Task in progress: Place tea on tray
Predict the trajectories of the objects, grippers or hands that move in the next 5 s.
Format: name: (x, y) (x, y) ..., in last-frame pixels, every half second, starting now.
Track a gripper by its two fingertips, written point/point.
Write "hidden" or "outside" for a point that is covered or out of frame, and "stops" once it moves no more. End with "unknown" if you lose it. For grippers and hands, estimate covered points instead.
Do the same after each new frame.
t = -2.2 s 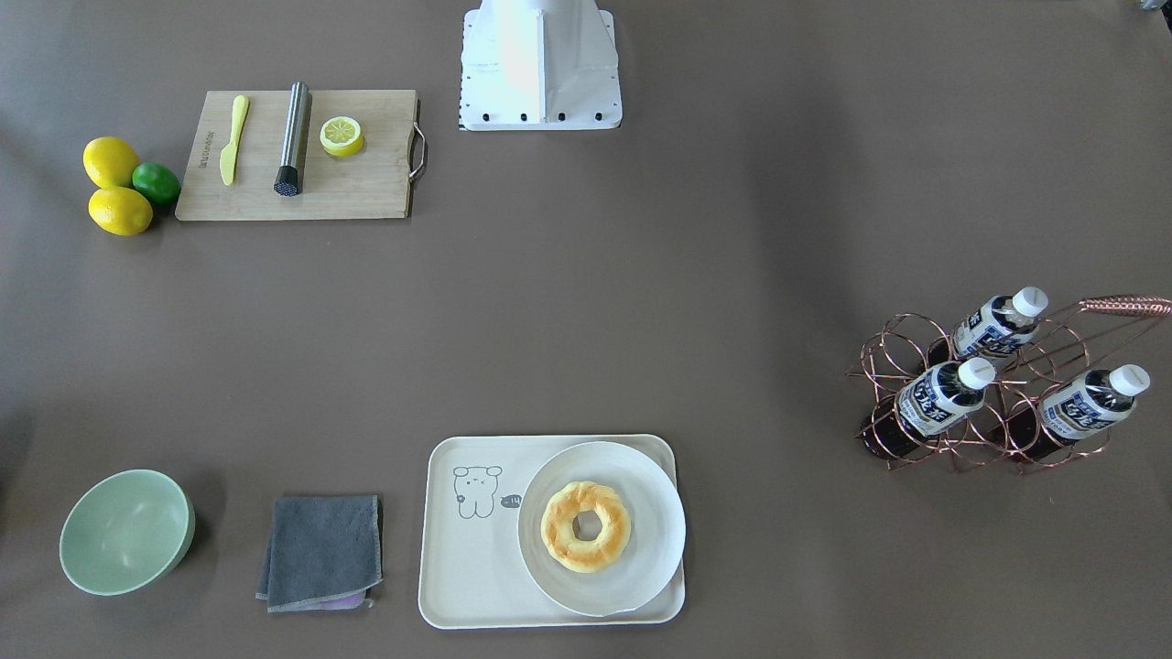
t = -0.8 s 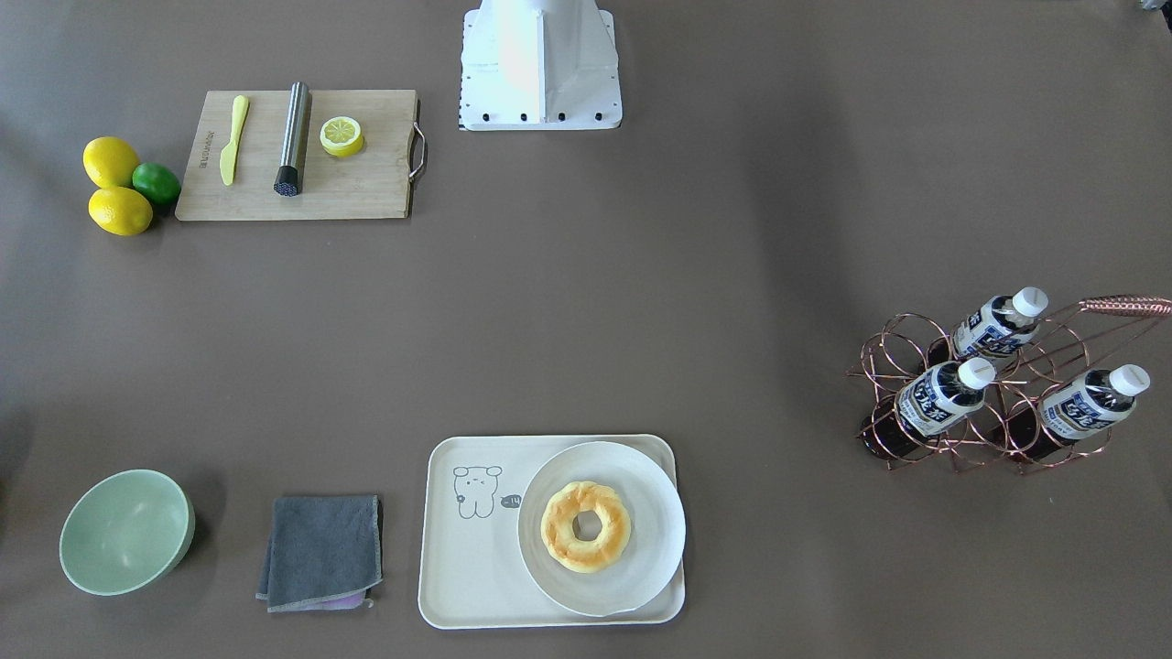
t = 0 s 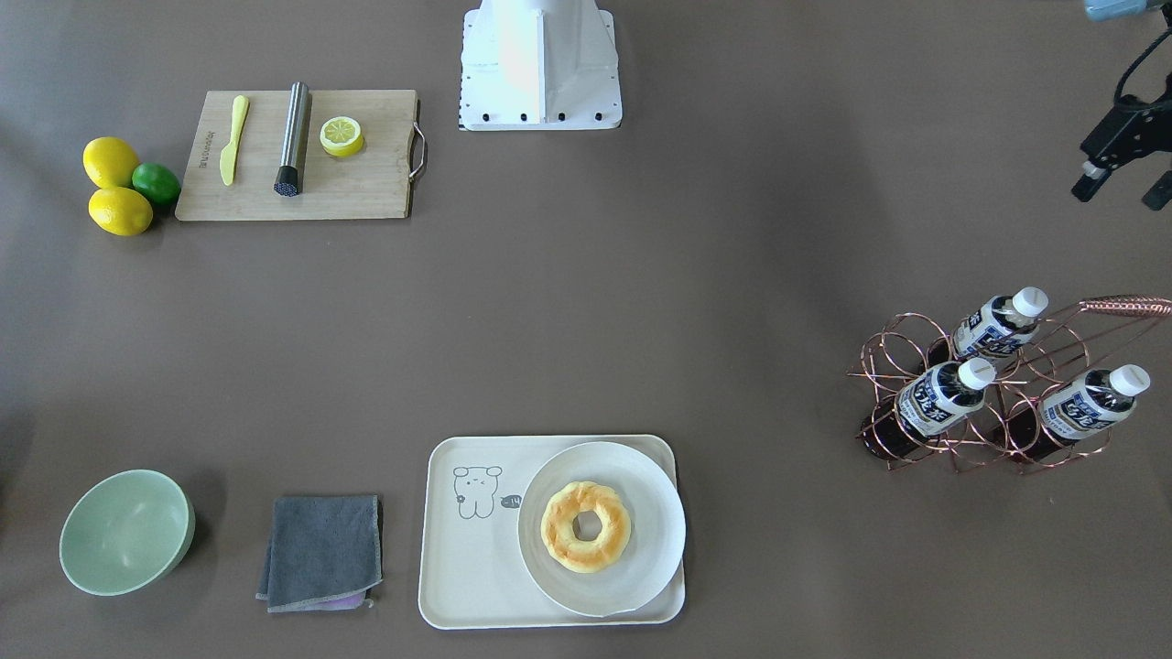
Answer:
tea bottle with white cap: (980, 335) (980, 335) (980, 335) (980, 335) (980, 335) (998, 326) (1028, 312) (985, 282) (855, 234) (725, 187) (668, 203)
robot's left gripper: (1138, 210)/(1072, 202) (1064, 268)/(999, 262) (1061, 305)/(993, 296) (1061, 308)/(996, 300) (1041, 311)/(1014, 307) (1068, 303)/(1041, 300) (1147, 264)/(1119, 258) (1141, 204)/(1113, 196) (988, 155)/(960, 147) (787, 140)/(757, 136) (632, 171)/(603, 170)

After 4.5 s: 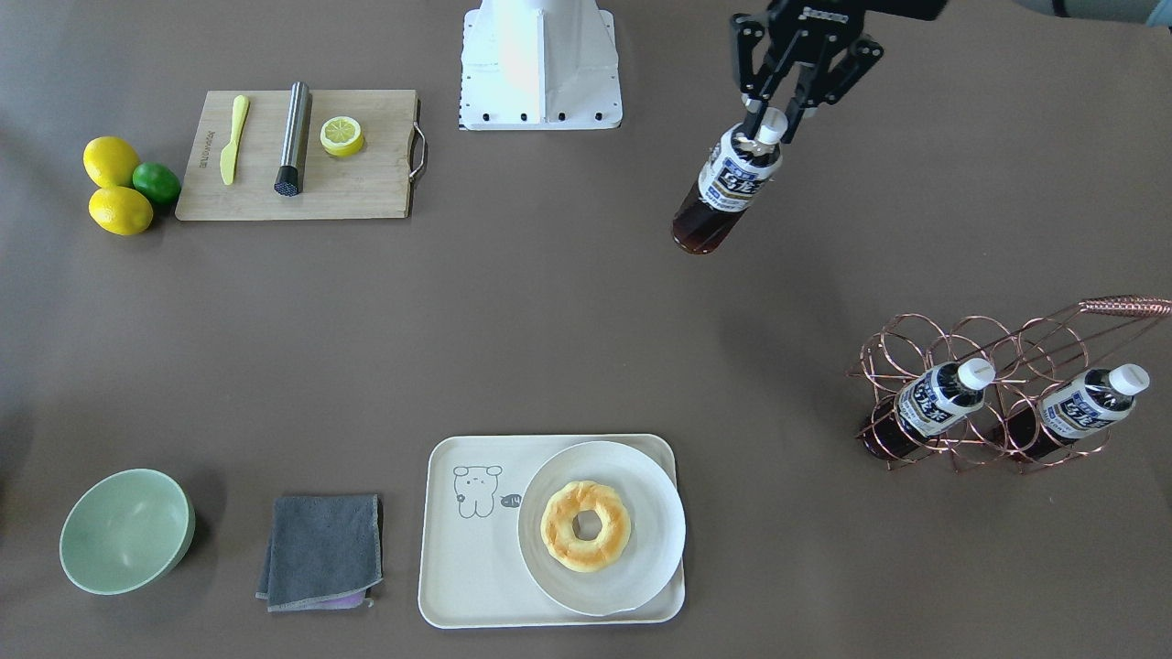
tea bottle with white cap: (725, 187) (668, 203) (610, 220) (553, 236) stops
robot's left gripper: (787, 140)/(757, 136) (632, 171)/(603, 170) (582, 201)/(554, 199) (574, 198)/(548, 197) (576, 198)/(549, 197) (578, 199)/(551, 198) (579, 200)/(552, 199) (577, 198)/(550, 197) (599, 181)/(526, 177) (690, 201)/(613, 195) (849, 230)/(768, 219)
robot's right gripper: outside outside outside outside outside outside outside outside outside outside (241, 243)/(163, 277)

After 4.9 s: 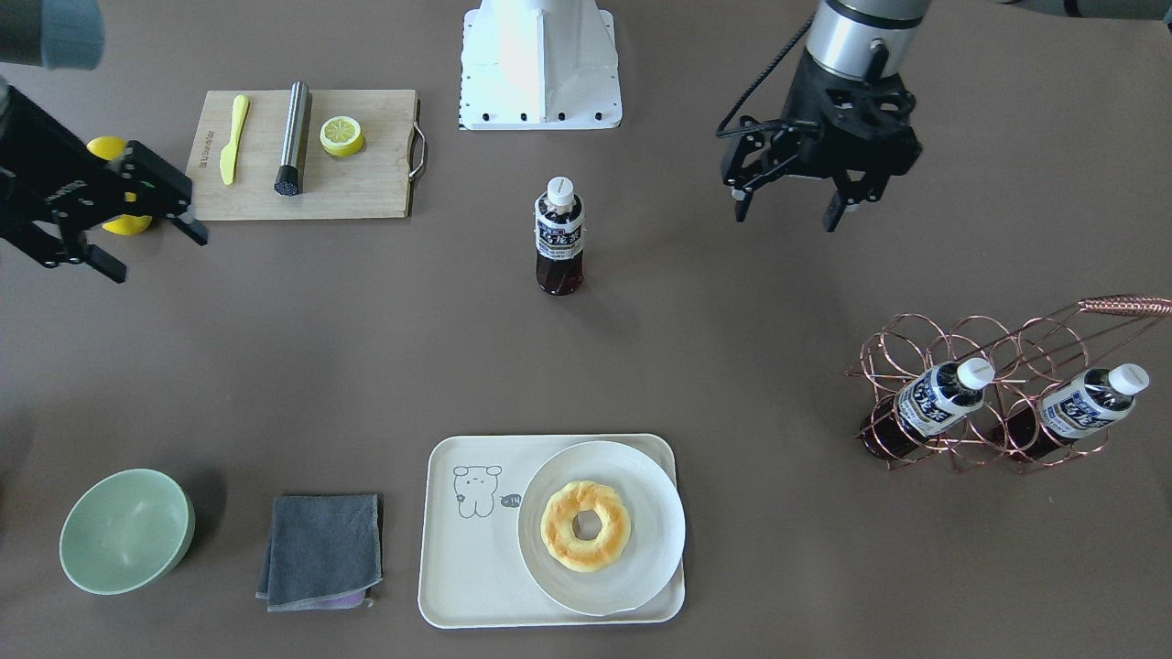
tea bottle with white cap: (559, 240) (559, 240) (559, 240) (559, 240) (559, 240) (559, 240) (549, 254) (531, 280) (502, 400) (477, 471) (458, 490)
robot's left gripper: (819, 225)/(738, 216) (1000, 251)/(918, 234) (1110, 258)/(1032, 236) (1131, 241)/(1057, 219) (1136, 226)/(1065, 203) (1137, 223)/(1067, 200) (1138, 224)/(1068, 201) (1154, 219)/(1083, 197) (1170, 197)/(1102, 174) outside/(1125, 156) outside/(1121, 147)
robot's right gripper: (188, 243)/(110, 278) (407, 217)/(330, 247) (529, 161)/(450, 180) (586, 160)/(512, 169) (596, 193)/(527, 197) (591, 203)/(535, 206) (576, 211)/(549, 213) (550, 238)/(519, 240) (505, 371)/(470, 372) (486, 459)/(450, 461) (471, 474)/(436, 476)

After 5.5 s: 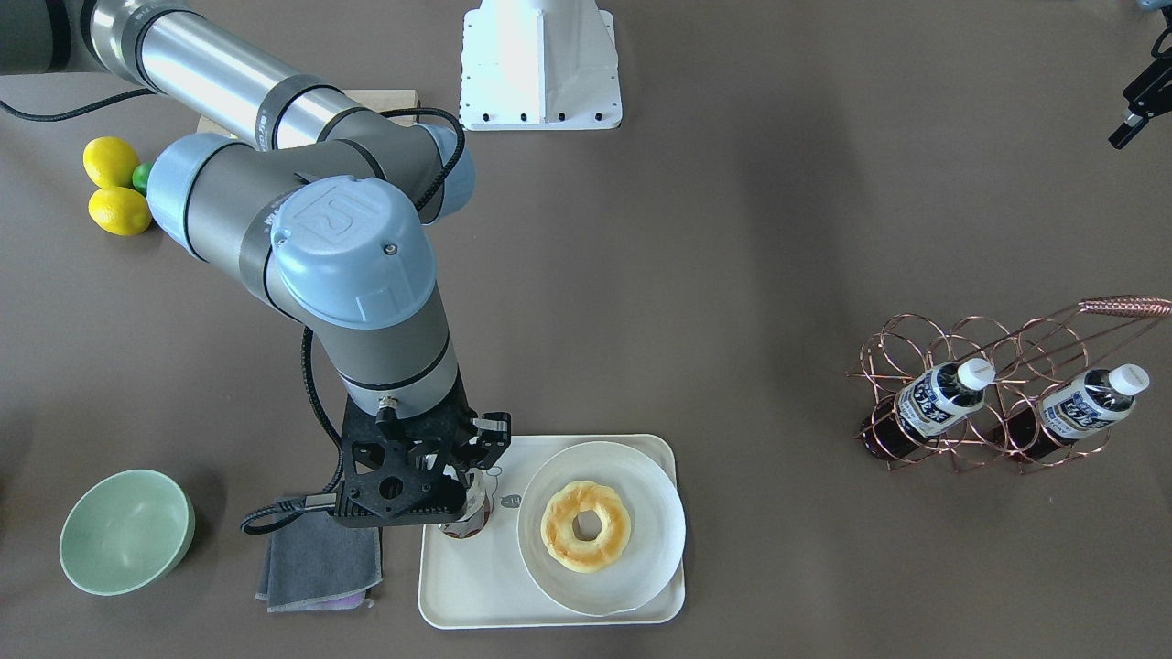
robot's left gripper: outside/(1119, 145) outside/(1118, 145) outside/(1120, 146) outside/(1125, 144) outside/(1133, 153) outside/(1167, 182) outside outside outside outside outside
robot's right gripper: (463, 483)/(428, 485) (460, 485)/(426, 487) (463, 485)/(421, 487) (490, 470)/(396, 477) (374, 429)/(274, 440) (123, 342)/(22, 358) outside outside outside stops

